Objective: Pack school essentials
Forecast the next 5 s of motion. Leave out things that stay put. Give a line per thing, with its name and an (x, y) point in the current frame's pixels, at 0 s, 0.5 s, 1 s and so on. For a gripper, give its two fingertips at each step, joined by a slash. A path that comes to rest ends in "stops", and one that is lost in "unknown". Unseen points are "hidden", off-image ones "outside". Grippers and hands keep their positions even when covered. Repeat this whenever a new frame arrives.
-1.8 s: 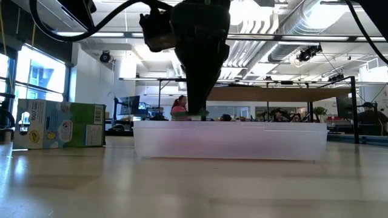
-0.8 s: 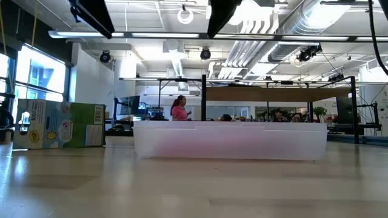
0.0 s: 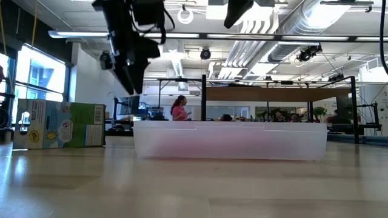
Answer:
pencil with pink eraser cap: hidden hidden hidden hidden hidden hidden (166, 69) (187, 27) (210, 37) (221, 70) hidden
robot's left gripper: (132, 95)/(139, 95) (142, 125)/(150, 126) (138, 136)/(146, 137) (142, 138)/(146, 138) (144, 138)/(145, 138) (140, 118)/(140, 118) (144, 68)/(145, 68) (161, 36)/(161, 35) (180, 50)/(180, 49) (177, 94)/(177, 92) (168, 106)/(167, 104)
robot's right gripper: (226, 28)/(228, 29) (230, 30)/(231, 31) (231, 30)/(232, 31) (231, 30)/(232, 31) (233, 31)/(234, 32) (235, 31)/(236, 32) (234, 27)/(236, 28) (237, 2)/(241, 5) outside/(241, 3) outside outside

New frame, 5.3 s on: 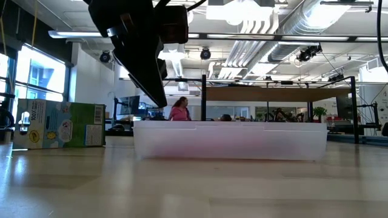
robot's left gripper: (169, 106)/(168, 102) (169, 49)/(166, 41) (142, 26)/(139, 19) (116, 27)/(113, 23) (94, 36)/(93, 34) (81, 34)/(81, 34) (82, 44)/(82, 43) (82, 43)/(82, 43) (97, 53)/(96, 53) stops
robot's right gripper: outside outside (278, 7)/(277, 12) (324, 31)/(323, 37) (364, 32)/(367, 41) (359, 30)/(363, 39) (377, 41)/(380, 49) outside outside outside outside

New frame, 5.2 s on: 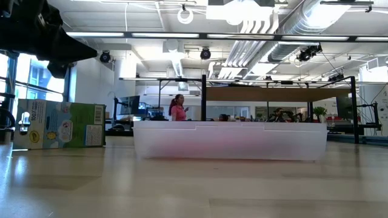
small blue-lidded box: hidden hidden hidden hidden hidden hidden (380, 140) (356, 101) (303, 96) (257, 110) hidden
robot's right gripper: outside outside outside outside outside outside outside outside/(364, 117) (278, 76)/(267, 84) (257, 117)/(252, 122) (253, 110)/(244, 115)

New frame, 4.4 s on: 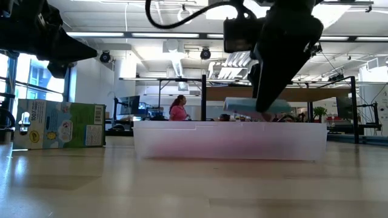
robot's left gripper: (96, 53)/(96, 53) (96, 53)/(96, 53) (96, 53)/(96, 53) (96, 53)/(96, 53) (97, 49)/(97, 49) (98, 32)/(98, 32) (104, 13)/(104, 9) (119, 46)/(125, 40) (115, 73)/(120, 65) (96, 100)/(101, 97) (87, 114)/(91, 114)
robot's right gripper: (259, 112)/(254, 118) (254, 115)/(246, 120) (240, 59)/(237, 66) (275, 24)/(269, 42) (285, 25)/(278, 45) (283, 29)/(279, 46) (286, 26)/(281, 43) (288, 30)/(282, 46) stops

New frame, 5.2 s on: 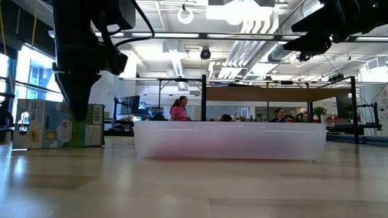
green and blue juice box: (59, 124) (75, 117) (143, 84) (196, 63) (199, 81) (198, 95) (198, 98) (199, 108) (199, 112) stops
robot's left gripper: (84, 120)/(88, 121) (99, 113)/(100, 113) (168, 57)/(169, 57) (212, 49)/(214, 50) (211, 74)/(213, 76) (210, 86)/(212, 88) (210, 87)/(212, 90) (211, 90)/(215, 94) (215, 84)/(220, 86) (215, 73)/(220, 75) (200, 82)/(203, 85)

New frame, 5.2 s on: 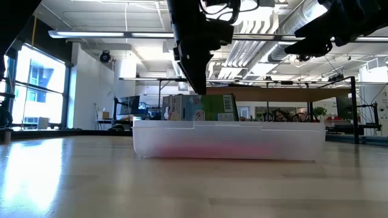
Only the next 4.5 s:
robot's left gripper: (198, 89)/(201, 91) (201, 104)/(202, 105) (202, 107)/(203, 108) (207, 101)/(209, 101) (207, 101)/(209, 101) (207, 101)/(209, 101) (207, 101)/(209, 101) (208, 100)/(210, 100) (209, 99)/(210, 99) (208, 97)/(209, 97)
robot's right gripper: (293, 35)/(284, 51) (293, 35)/(284, 51) (293, 36)/(284, 52) (303, 28)/(285, 55) (305, 65)/(282, 93) (310, 86)/(282, 112) (299, 108)/(283, 121) (291, 123)/(289, 124) (286, 125)/(286, 125) (285, 125)/(285, 125)

